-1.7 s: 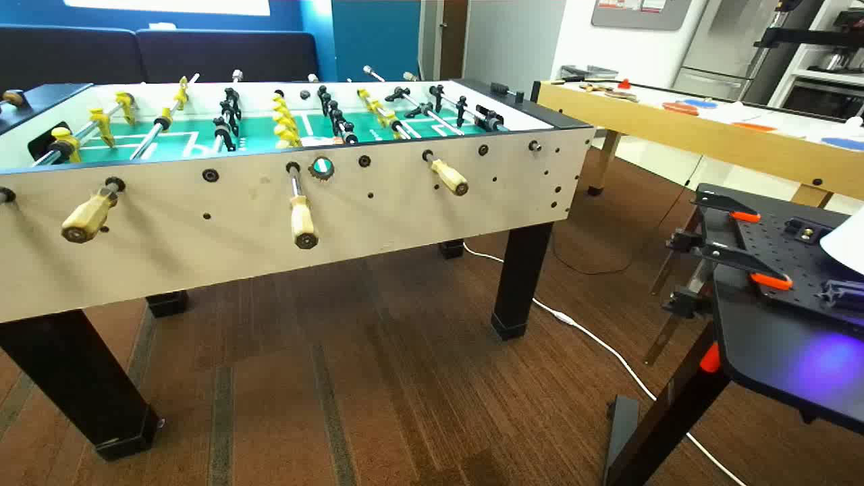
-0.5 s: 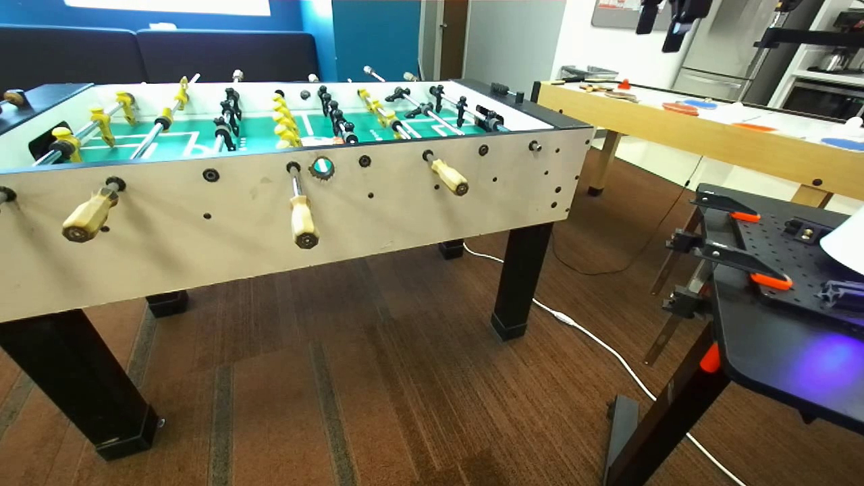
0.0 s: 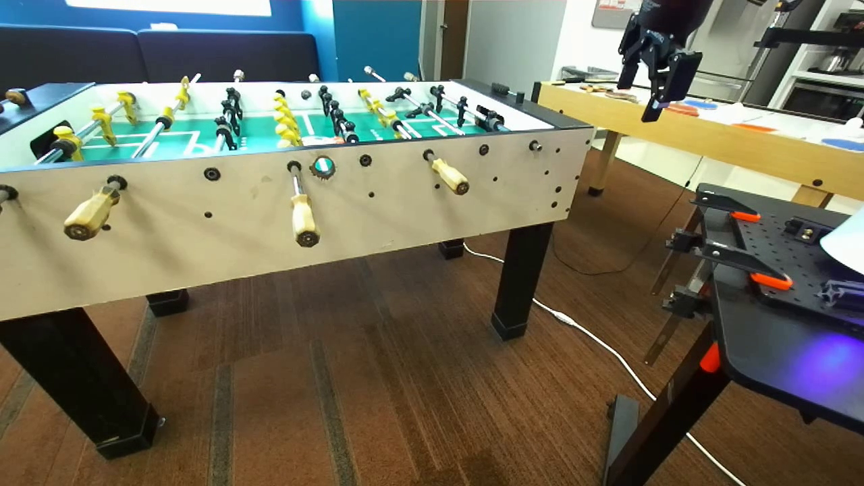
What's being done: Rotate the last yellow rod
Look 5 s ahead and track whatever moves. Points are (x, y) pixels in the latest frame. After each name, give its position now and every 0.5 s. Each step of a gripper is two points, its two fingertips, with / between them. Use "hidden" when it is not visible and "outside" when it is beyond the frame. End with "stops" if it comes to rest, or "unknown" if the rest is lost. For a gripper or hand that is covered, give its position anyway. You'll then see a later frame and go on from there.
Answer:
gripper: (622, 88)/(646, 118) (620, 87)/(644, 118) (559, 85)/(574, 127) (506, 138)/(507, 186) (492, 186)/(487, 233) (488, 187)/(483, 235) (488, 173)/(486, 220) (476, 170)/(476, 214) (468, 171)/(469, 212) (463, 169)/(463, 209) (460, 167)/(460, 204)

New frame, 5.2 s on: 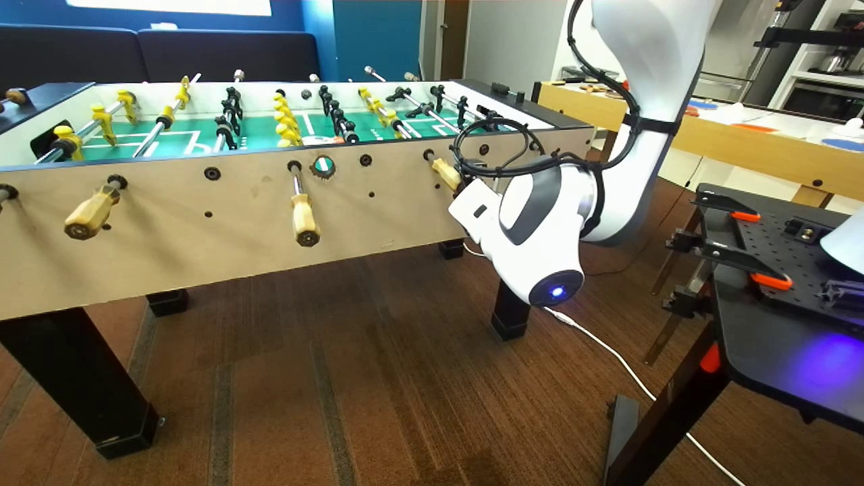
gripper: (459, 168)/(459, 197) (459, 176)/(459, 193) (457, 175)/(461, 192) (454, 177)/(464, 190) (451, 180)/(467, 187) (450, 183)/(468, 183) (450, 184)/(468, 181) (450, 186)/(468, 181) (453, 191)/(468, 179) (457, 194)/(467, 177) (470, 195)/(475, 177)

